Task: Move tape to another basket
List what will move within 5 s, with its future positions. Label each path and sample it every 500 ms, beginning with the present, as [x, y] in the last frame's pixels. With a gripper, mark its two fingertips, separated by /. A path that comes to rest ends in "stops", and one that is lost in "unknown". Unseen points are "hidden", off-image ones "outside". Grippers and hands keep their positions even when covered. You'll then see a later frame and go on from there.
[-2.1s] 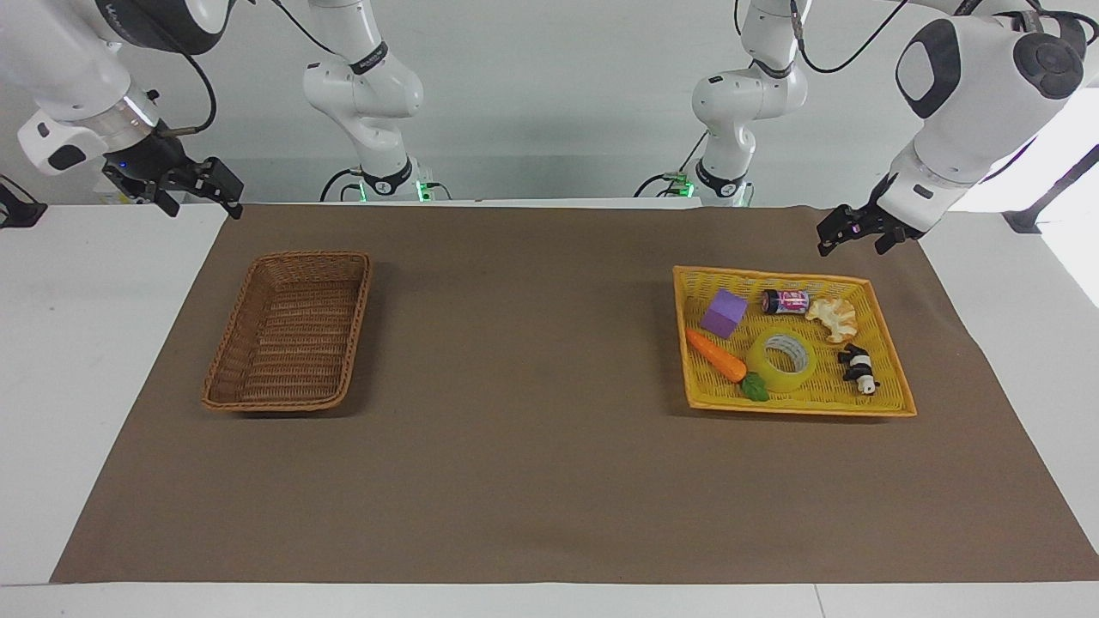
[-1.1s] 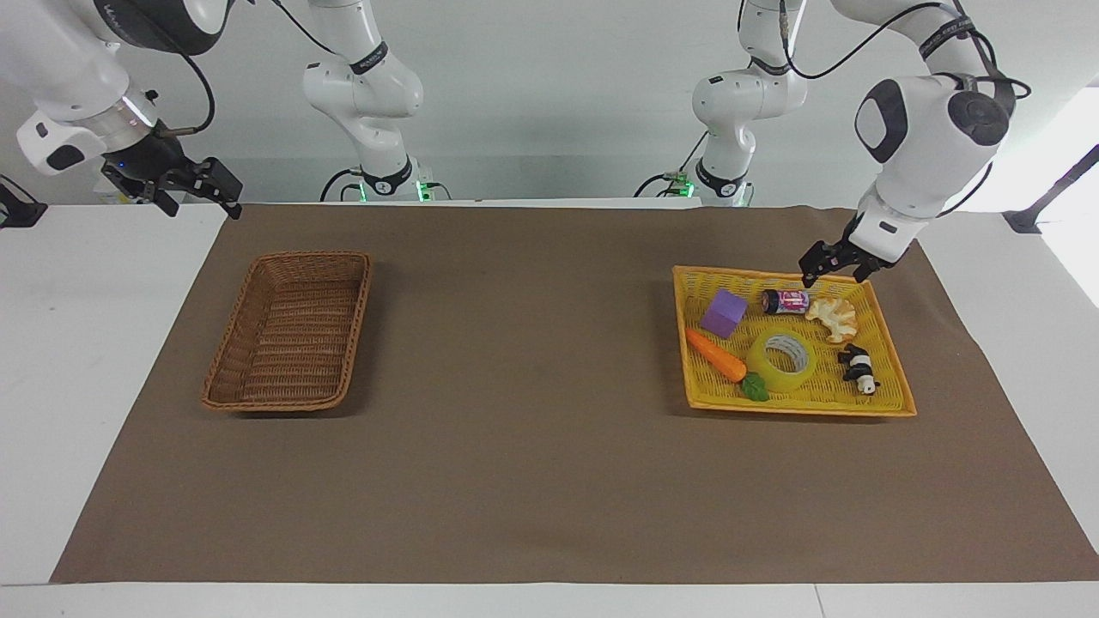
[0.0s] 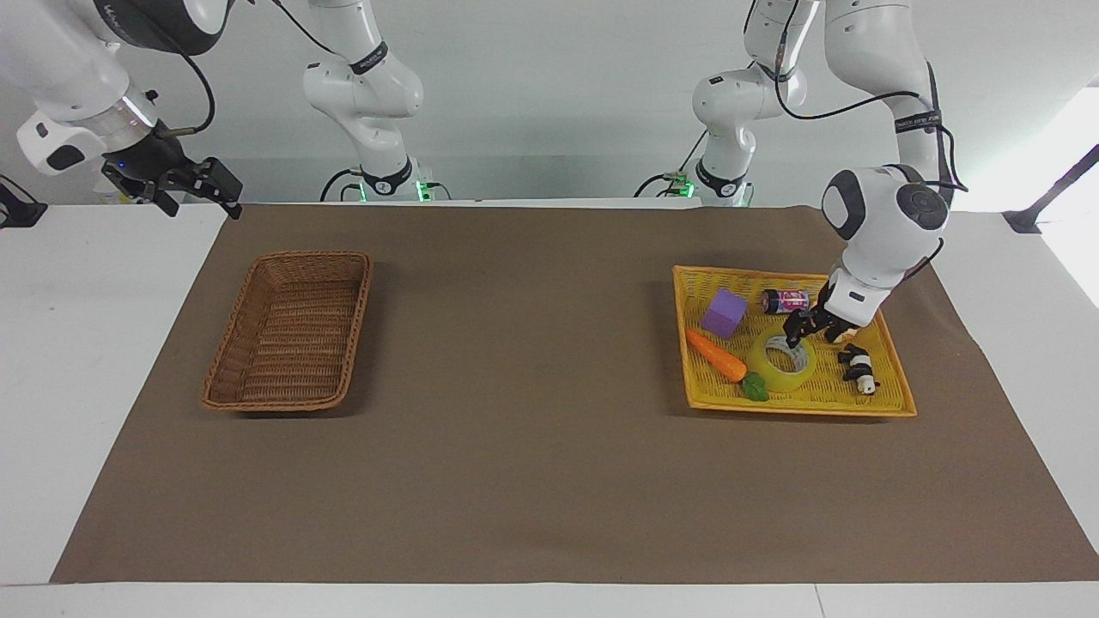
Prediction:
yellow tape roll: [783, 359] [783, 359] [783, 358] [772, 344] [626, 304] [540, 257] stops
robot's left gripper: [792, 347]/[828, 340] [790, 359]/[818, 353] [793, 361]/[802, 359] [784, 348]/[793, 345] [633, 310]/[643, 308] [538, 256]/[549, 257] [546, 262]/[557, 262] stops
robot's right gripper: [176, 211]/[235, 214] [176, 211]/[235, 214] [176, 211]/[235, 214] [176, 211]/[235, 214] [176, 211]/[235, 214] [176, 211]/[235, 214] [176, 211]/[235, 214] [212, 215]/[268, 210] [338, 231]/[380, 205] [429, 256]/[460, 230] [481, 265]/[510, 242]

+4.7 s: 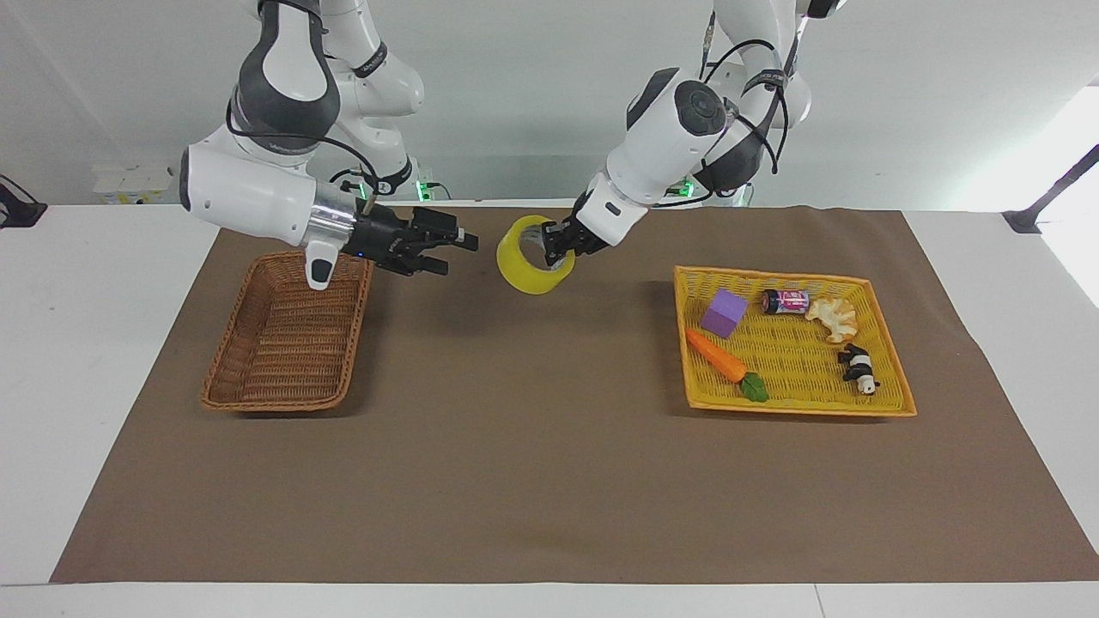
yellow tape roll: [536, 254] [536, 254] [536, 254] [536, 254] [537, 254] [538, 254] [534, 256] [477, 267] [347, 275] [303, 291] [307, 309]
robot's left gripper: [549, 264]/[559, 263] [549, 264]/[559, 263] [549, 264]/[559, 263] [549, 264]/[559, 263] [549, 264]/[560, 264] [549, 264]/[560, 264] [548, 256]/[574, 256] [637, 252]/[679, 245] [773, 285]/[819, 280] [827, 287]/[876, 280] [828, 286]/[877, 279]
robot's right gripper: [448, 268]/[476, 245] [488, 263]/[518, 240] [493, 260]/[522, 238] [498, 257]/[528, 234] [507, 255]/[527, 241] [510, 254]/[527, 241] [509, 255]/[526, 242] [463, 269]/[479, 255] [326, 273]/[341, 260] [281, 288]/[292, 277] [287, 308]/[298, 297]

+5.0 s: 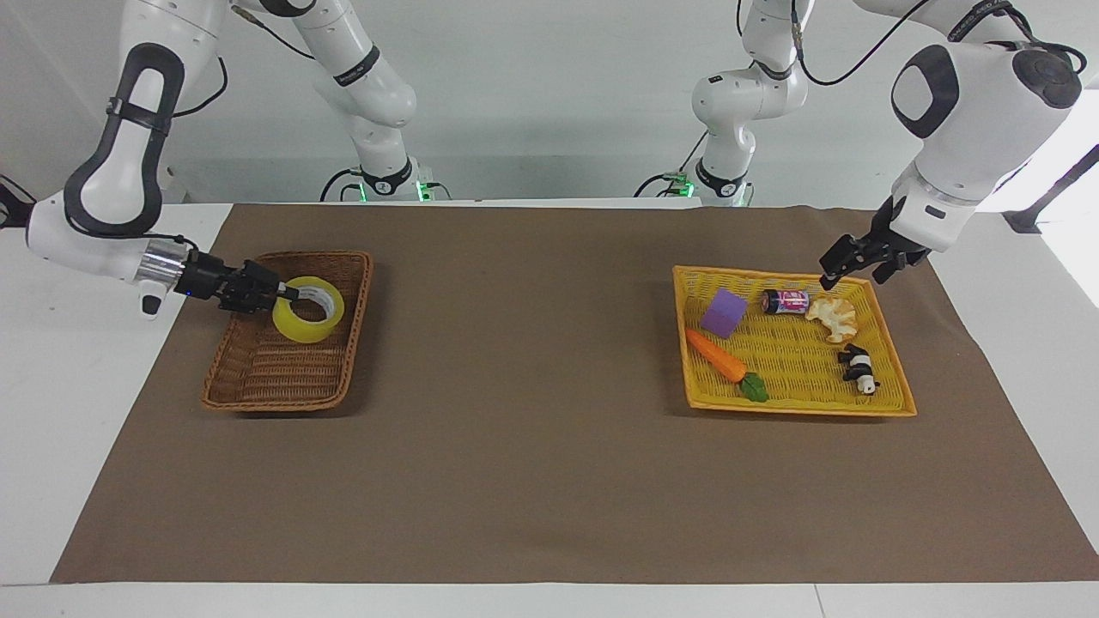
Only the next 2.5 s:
robot's right gripper: [287, 308]/[298, 297] [283, 312]/[299, 297] [252, 314]/[281, 291] [227, 294]/[272, 271] [188, 233]/[251, 224] [178, 223]/[241, 220]

